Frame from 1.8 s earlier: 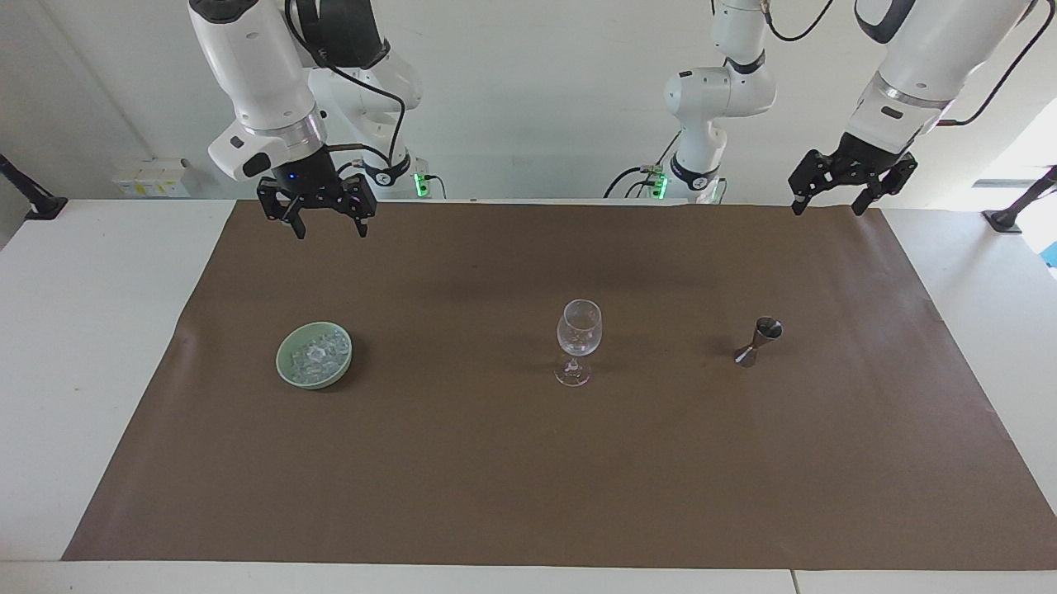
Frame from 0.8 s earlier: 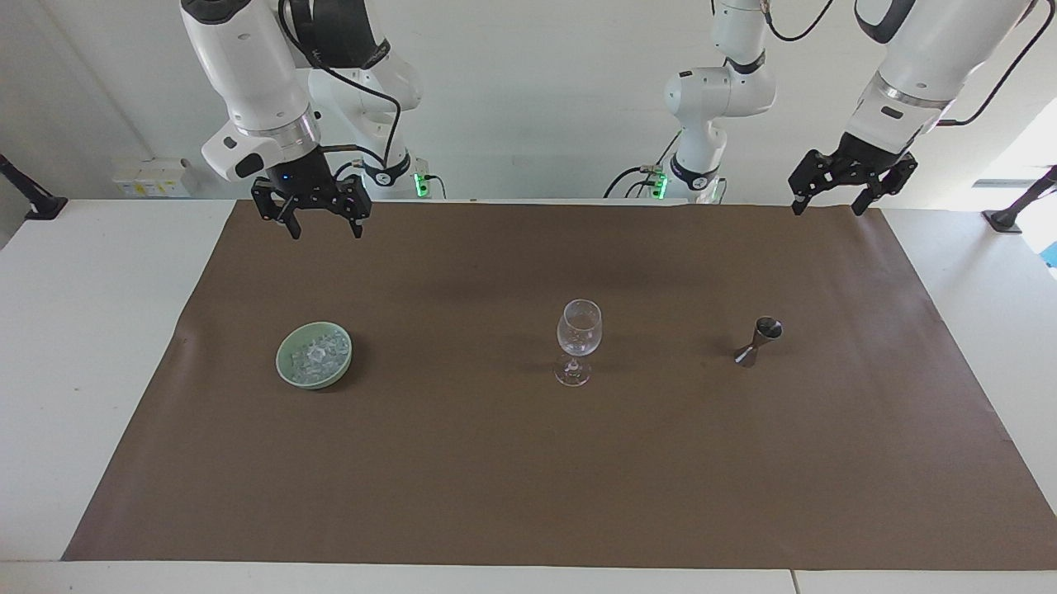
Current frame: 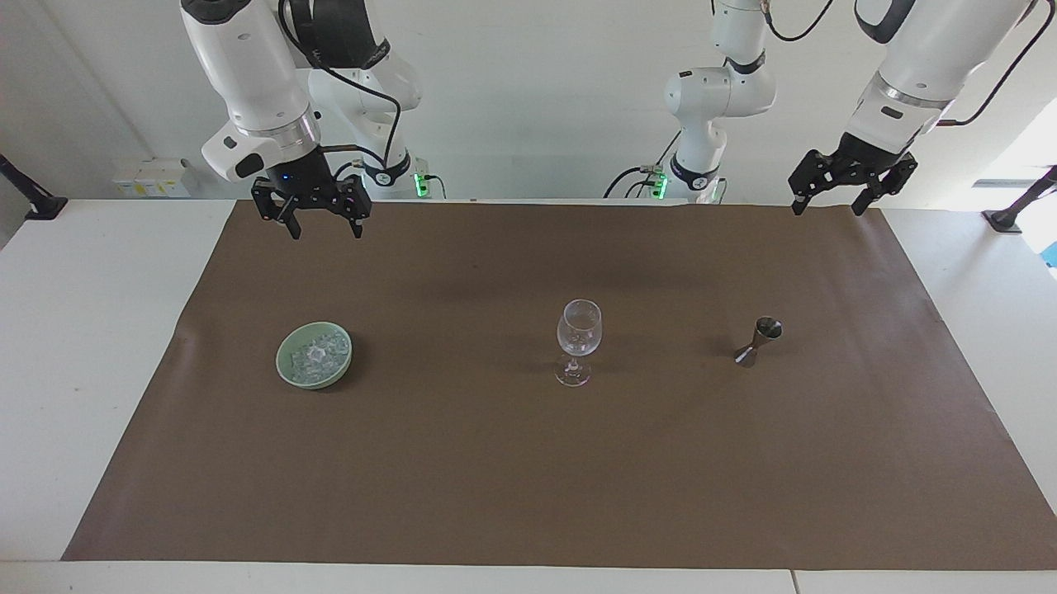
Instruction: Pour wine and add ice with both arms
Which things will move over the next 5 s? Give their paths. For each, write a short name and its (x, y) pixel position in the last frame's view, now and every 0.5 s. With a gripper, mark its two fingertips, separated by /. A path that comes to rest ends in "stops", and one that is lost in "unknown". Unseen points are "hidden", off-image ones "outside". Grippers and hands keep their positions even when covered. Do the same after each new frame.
robot's left gripper: (799, 210)/(855, 210) (799, 210)/(855, 210) (799, 210)/(855, 210) (799, 210)/(855, 210) (799, 210)/(855, 210) (824, 211)/(878, 208) (827, 224)/(876, 219) (820, 247)/(855, 236) (814, 266)/(824, 241) (812, 291)/(801, 258) (804, 308)/(783, 274)

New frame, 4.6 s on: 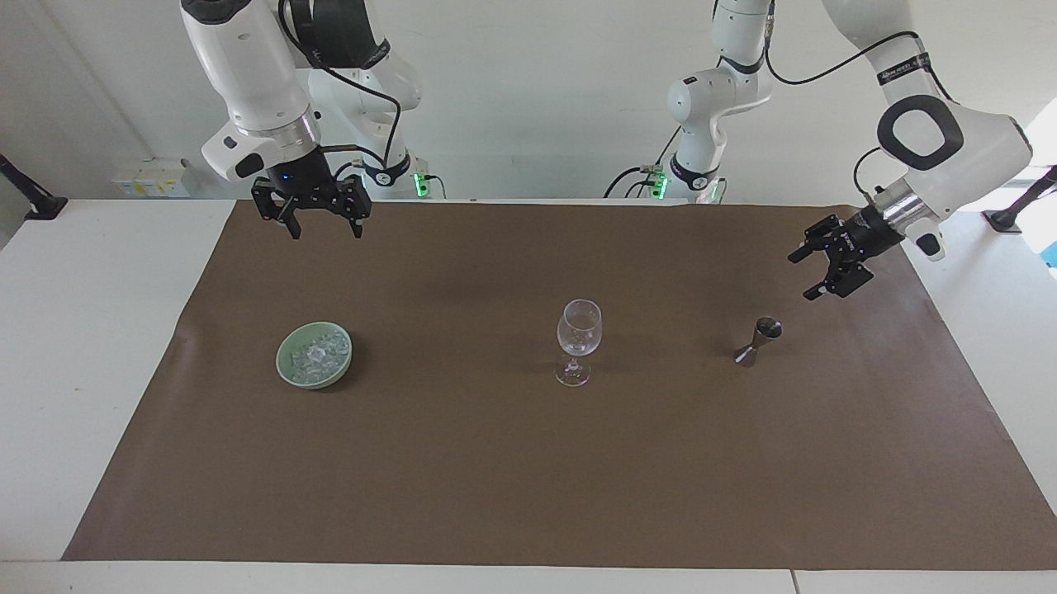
robot's left gripper: (808, 296)/(794, 262) (804, 311)/(781, 277) (796, 328)/(767, 292) (787, 338)/(759, 302) (776, 348)/(746, 313) (758, 353)/(728, 319) (761, 355)/(731, 323) (767, 359)/(737, 330) (766, 359)/(739, 335) (766, 360)/(743, 339) (764, 359)/(744, 342)

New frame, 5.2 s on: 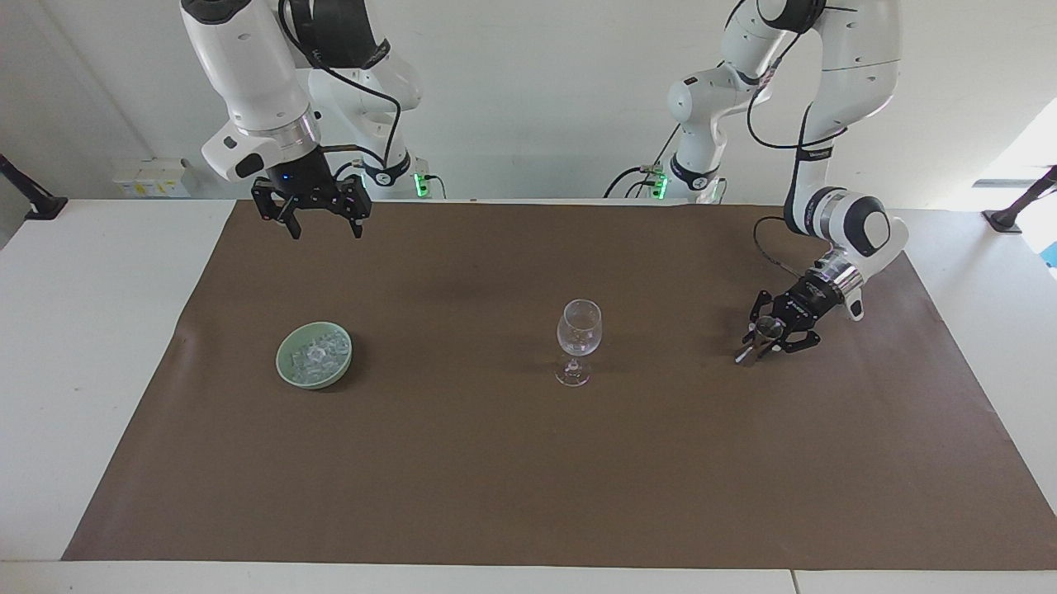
metal jigger: (758, 342) (761, 343) (763, 345) (765, 343) (741, 338) (701, 337) (664, 337) (632, 337) (620, 335) (613, 332) (610, 332)
robot's left gripper: (762, 358)/(746, 344) (759, 357)/(751, 350) (762, 358)/(753, 351) (767, 359)/(758, 351) (743, 352)/(733, 344) (696, 353)/(686, 345) (667, 354)/(656, 346) (636, 356)/(626, 349) (624, 352)/(614, 345) (614, 348)/(606, 342) (611, 346)/(604, 341)

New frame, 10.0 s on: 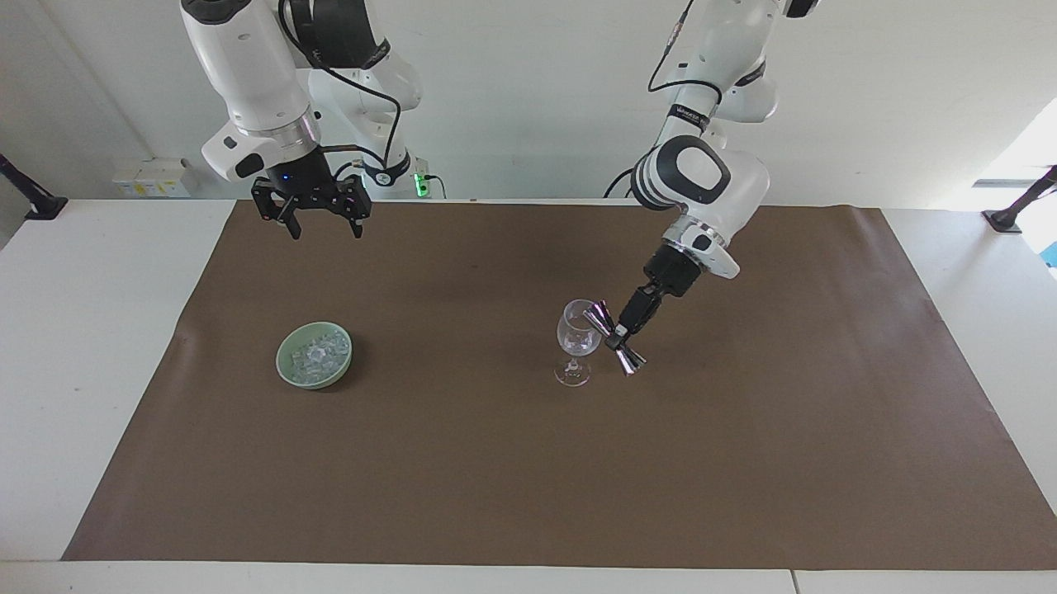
metal jigger: (613, 337) (616, 340) (617, 343) (619, 345) (619, 345) (615, 344) (614, 342) (626, 340) (644, 339) (664, 341) (678, 340)
robot's left gripper: (611, 349)/(612, 350) (613, 350)/(614, 352) (615, 355)/(616, 357) (616, 357)/(617, 359) (616, 357)/(618, 359) (613, 356)/(615, 358) (611, 354)/(610, 354) (626, 354)/(621, 351) (648, 354)/(639, 350) (671, 360)/(660, 354) (680, 359)/(669, 352)

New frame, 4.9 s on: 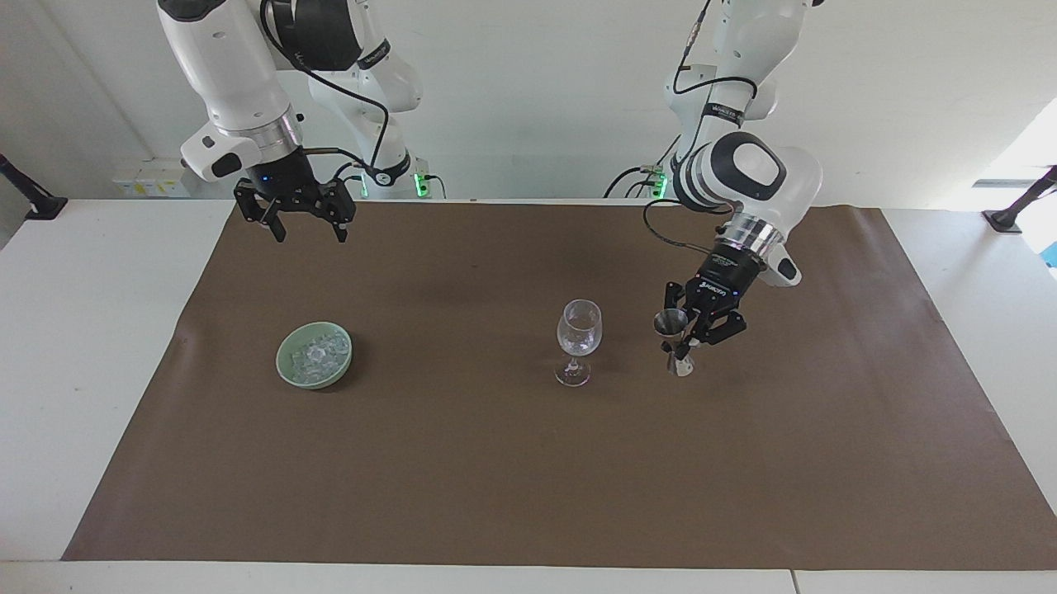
metal jigger: (676, 340) (699, 345) (736, 351) (783, 351) (788, 347) (784, 345) (776, 343) (773, 341) stops
robot's left gripper: (680, 358)/(668, 352) (703, 364)/(690, 357) (740, 371)/(727, 364) (783, 370)/(770, 362) (790, 361)/(780, 353) (782, 361)/(773, 353) (773, 358)/(764, 350) (772, 356)/(764, 349) (769, 356)/(761, 348) (767, 356)/(757, 346) (780, 362)/(751, 335)
robot's right gripper: (284, 237)/(341, 238) (284, 237)/(341, 238) (276, 242)/(334, 243) (277, 265)/(333, 267) (279, 298)/(331, 301) (281, 337)/(329, 340) (293, 348)/(339, 351) (292, 350)/(335, 354) (300, 352)/(335, 356) (311, 358)/(323, 359) (309, 361)/(322, 362)

